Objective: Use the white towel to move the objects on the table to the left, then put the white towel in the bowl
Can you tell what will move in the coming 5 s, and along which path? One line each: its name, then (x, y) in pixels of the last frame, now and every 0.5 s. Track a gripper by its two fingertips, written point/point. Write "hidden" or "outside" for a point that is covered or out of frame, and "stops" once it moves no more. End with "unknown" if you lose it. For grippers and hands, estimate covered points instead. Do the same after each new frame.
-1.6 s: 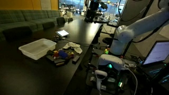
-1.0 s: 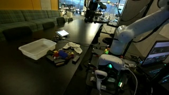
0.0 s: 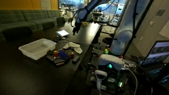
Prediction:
white towel: (73, 47) (73, 47) (73, 47) (73, 47) (73, 47) (73, 47) (76, 48) (79, 49) (82, 53) (80, 55) (78, 57)
gripper: (77, 33)/(74, 35) (74, 40)/(72, 42) (74, 44)/(71, 46) (74, 45)/(71, 48) (74, 46)/(72, 47) (74, 47)/(74, 47) (78, 47)/(77, 47) (82, 48)/(82, 48) (84, 53)/(84, 53) (81, 56)/(81, 56) (79, 58)/(79, 58)

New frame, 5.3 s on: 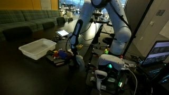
white towel: (76, 59) (73, 63) (68, 68) (65, 66) (63, 60) (65, 54) (72, 45) (73, 46) (72, 49) (71, 51) (68, 53)
brown and blue plush toy: (64, 55) (60, 56) (56, 59) (55, 60) (56, 60) (56, 60) (56, 60) (56, 60) (56, 60) (56, 60) (54, 61)
red and green plush toy: (55, 54) (52, 55) (50, 57) (50, 57) stops
dark grey eraser: (72, 63) (66, 69) (59, 76) (57, 78) stops
dark grey eraser: (59, 62) (55, 64) (47, 69) (44, 71) (44, 71) (44, 71) (44, 71) (44, 71) (44, 71) (43, 71) (41, 73)
dark grey eraser: (50, 59) (46, 60) (44, 60) stops
copper-coloured cylinder: (60, 64) (60, 65) (54, 69) (51, 70) (50, 71) stops
gripper: (76, 60)/(76, 60) (69, 64)/(69, 65) (60, 70)/(60, 70) (54, 72)/(54, 72) (55, 60)/(55, 60) (63, 47)/(63, 47) (71, 40)/(71, 40) (72, 42)/(71, 43) (70, 50)/(70, 50) (69, 54)/(69, 54) (66, 57)/(66, 57)

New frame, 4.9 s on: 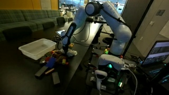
white towel: (69, 53) (66, 56) (63, 61) (61, 64) (60, 61) (60, 58) (62, 55) (65, 50) (66, 50) (64, 51) (62, 53)
brown and blue plush toy: (55, 61) (49, 64) (41, 67) (35, 70) (35, 70) (34, 70) (34, 70) (34, 70) (34, 70) (34, 70) (33, 71)
red and green plush toy: (49, 57) (47, 58) (44, 60) (41, 62) (40, 62) (40, 62) (40, 61) (40, 61) (40, 61) (39, 62) (38, 63)
dark grey eraser: (41, 72) (37, 74) (32, 75) (25, 78) (24, 79) (23, 79) (23, 79) (23, 79) (23, 79) (22, 80) (22, 81)
dark grey eraser: (43, 60) (41, 60) (38, 61) (37, 61) (36, 61) stops
copper-coloured cylinder: (50, 71) (49, 72) (49, 75) (48, 76) stops
small yellow tub: (64, 61) (63, 64) (63, 66) (64, 69) (63, 69) (62, 69) stops
small red ball: hidden (58, 65) (54, 69) (48, 72) (47, 73) (46, 73) stops
orange disc: (67, 63) (67, 64) (67, 64) hidden hidden (66, 68) stops
gripper: (66, 57)/(66, 57) (63, 61)/(63, 61) (58, 66)/(58, 66) (53, 70)/(53, 70) (50, 68)/(50, 68) (53, 57)/(53, 57) (61, 48)/(61, 48) (64, 44)/(64, 44) (62, 47)/(62, 47) (59, 49)/(59, 49) (57, 52)/(56, 52)

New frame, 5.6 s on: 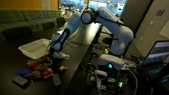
white towel: (59, 55) (56, 59) (55, 61) (54, 58) (60, 52) (68, 47) (73, 48) (75, 51) (72, 58) (66, 65) (60, 71)
brown and blue plush toy: (32, 72) (24, 79) (17, 84) stops
red and green plush toy: (37, 64) (31, 69) (27, 73) stops
dark grey eraser: (21, 82) (8, 90) (1, 93) stops
small red ball: (45, 74) (43, 79) (40, 80) stops
gripper: (50, 57)/(50, 57) (46, 61)/(46, 61) (43, 64)/(43, 64) (47, 55)/(47, 55) (58, 47)/(58, 47) (68, 41)/(68, 41) (74, 43)/(74, 43) (75, 51)/(75, 51) (72, 62)/(72, 62) (64, 70)/(64, 71) (53, 77)/(53, 77)

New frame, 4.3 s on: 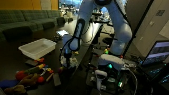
white towel: (69, 62) (62, 69) (59, 71) (56, 72) (57, 62) (59, 55) (58, 55) (57, 58) (54, 60) (50, 63) (45, 62)
dark grey eraser: (57, 80) (56, 82) (55, 84) (54, 85) stops
dark grey eraser: (32, 63) (32, 63) (32, 63) (32, 63) (32, 63) (32, 63) (32, 63) (31, 64) (29, 65) (26, 66) (24, 67)
copper-coloured cylinder: (50, 77) (48, 78) (45, 79) (43, 80) stops
small yellow tub: (61, 69) hidden hidden hidden (48, 75) stops
small red ball: (40, 80) (40, 80) (39, 81) (39, 83) stops
orange disc: (65, 69) hidden hidden (55, 80) stops
gripper: (68, 67)/(68, 67) (58, 74)/(58, 74) (48, 79)/(48, 79) (47, 71)/(47, 71) (54, 57)/(54, 57) (56, 49)/(56, 49) (53, 52)/(53, 52) (49, 58)/(49, 58) (47, 59)/(46, 59) (41, 62)/(41, 62) (33, 69)/(33, 69)

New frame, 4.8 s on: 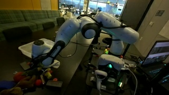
white towel: (48, 64) (41, 60) (34, 55) (29, 49) (32, 37) (37, 39) (38, 43) (38, 47) stops
brown and blue plush toy: (15, 85) (15, 87) (15, 88) stops
red and green plush toy: (26, 74) (24, 76) (23, 77) (22, 78) stops
dark grey eraser: (25, 66) (23, 67) (21, 68) (19, 69) stops
gripper: (36, 67)/(36, 67) (30, 68)/(30, 68) (25, 57)/(24, 57) (22, 40)/(22, 40) (28, 27)/(28, 27) (35, 29)/(33, 30) (39, 29)/(33, 31) (42, 23)/(36, 25) (48, 23)/(43, 25) (55, 25)/(50, 27) (63, 30)/(59, 31)

